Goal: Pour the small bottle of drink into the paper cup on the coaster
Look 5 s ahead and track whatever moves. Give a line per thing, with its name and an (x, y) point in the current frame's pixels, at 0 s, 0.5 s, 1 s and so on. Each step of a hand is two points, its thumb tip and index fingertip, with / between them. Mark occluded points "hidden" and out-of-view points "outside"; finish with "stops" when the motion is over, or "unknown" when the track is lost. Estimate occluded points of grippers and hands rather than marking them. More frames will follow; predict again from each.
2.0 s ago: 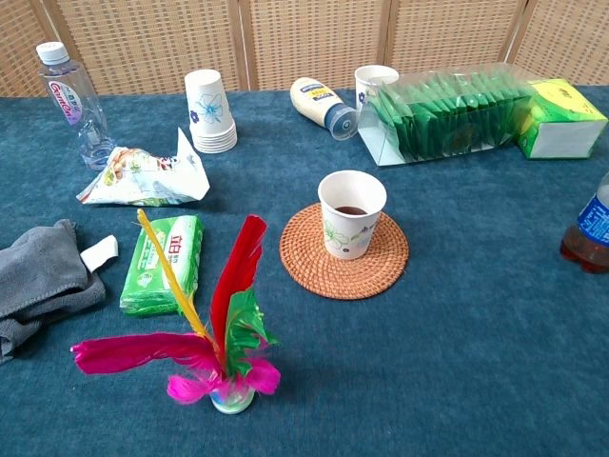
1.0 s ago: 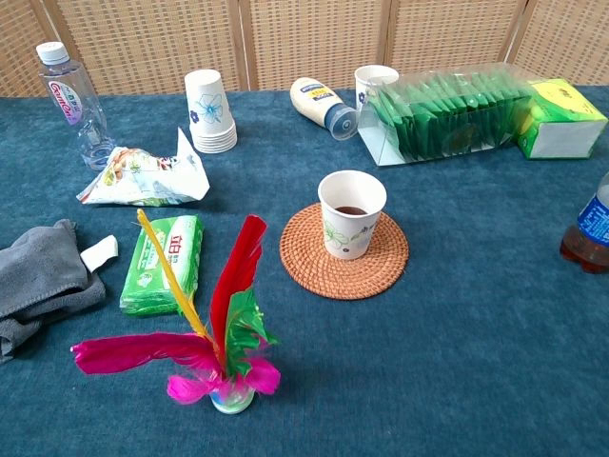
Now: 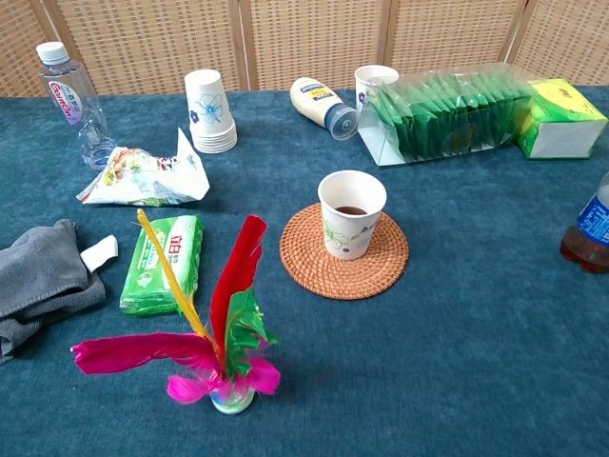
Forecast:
small cola bottle with blue label: (601, 215) (601, 215) (601, 215) (599, 212) (600, 210) (601, 209) (605, 207) (549, 192) (486, 167) (457, 169) (441, 160)
five-fingered robot hand: outside outside (607, 227)/(601, 155) (599, 223)/(581, 149) (594, 223)/(578, 150) (596, 210)/(575, 170) (593, 199)/(578, 179) (515, 202)/(498, 176) (451, 181)/(437, 156) (422, 185)/(410, 158) (406, 181)/(399, 150)

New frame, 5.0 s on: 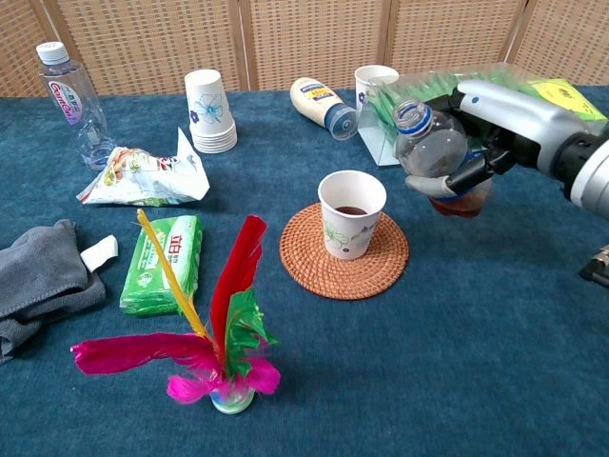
small cola bottle with blue label: (441, 160) (426, 157) (429, 151) (433, 150) (431, 150) (427, 150) (424, 152) (421, 148) (421, 139) (418, 143) (417, 143)
five-fingered robot hand: (406, 181)/(399, 150) (395, 183)/(390, 143) (404, 177)/(395, 131) (414, 176)/(398, 126) (418, 177)/(395, 127) (418, 177)/(391, 127) (417, 179)/(386, 130) (415, 176)/(383, 127) (415, 169)/(383, 117) (415, 173)/(380, 122) (415, 172)/(379, 123)

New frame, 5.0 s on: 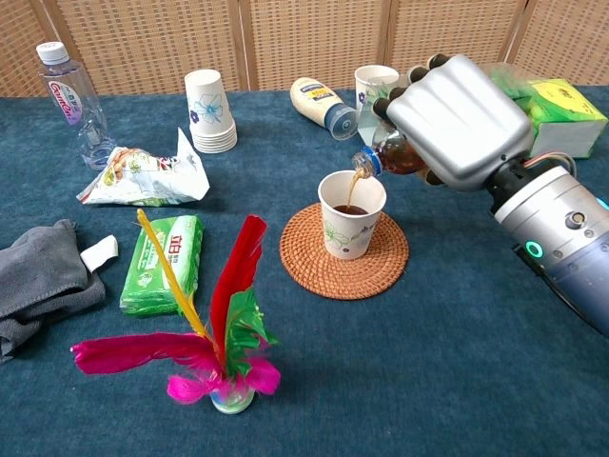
small cola bottle with blue label: (417, 143) (418, 148) (430, 145) (456, 128) (540, 103) (605, 122) (607, 169) hidden hidden hidden hidden
five-fingered robot hand: (415, 172)/(379, 123) (415, 177)/(380, 127) (419, 174)/(395, 121) (428, 155)/(427, 97) (500, 116)/(504, 86) (588, 101)/(596, 82) outside outside outside outside outside

